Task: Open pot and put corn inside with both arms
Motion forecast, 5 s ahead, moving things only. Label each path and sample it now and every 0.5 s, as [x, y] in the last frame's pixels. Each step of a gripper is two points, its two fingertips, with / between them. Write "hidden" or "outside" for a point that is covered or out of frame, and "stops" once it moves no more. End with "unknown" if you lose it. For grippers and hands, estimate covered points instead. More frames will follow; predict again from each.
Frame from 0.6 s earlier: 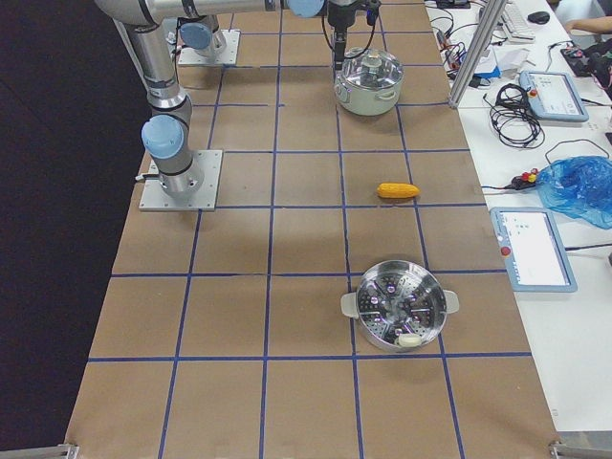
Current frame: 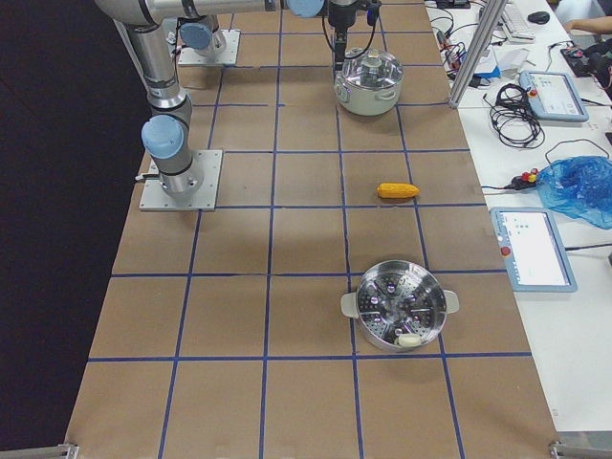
yellow corn cob: [398, 190] [398, 190] [398, 190] [398, 189] [397, 167] [396, 145] [394, 120] [381, 81] [373, 75] [369, 82] [369, 82]
glass pot lid: [370, 68] [370, 68] [370, 68] [370, 67] [371, 61] [372, 55] [372, 50] stops
right gripper: [338, 71]/[338, 65] [360, 114]/[360, 107] [382, 157]/[382, 149] [403, 195]/[403, 186] [402, 174]/[402, 164] [401, 152]/[401, 143] [399, 127]/[399, 118] [385, 86]/[385, 78] [377, 79]/[377, 72] [372, 85]/[372, 78] [369, 80]/[369, 73]

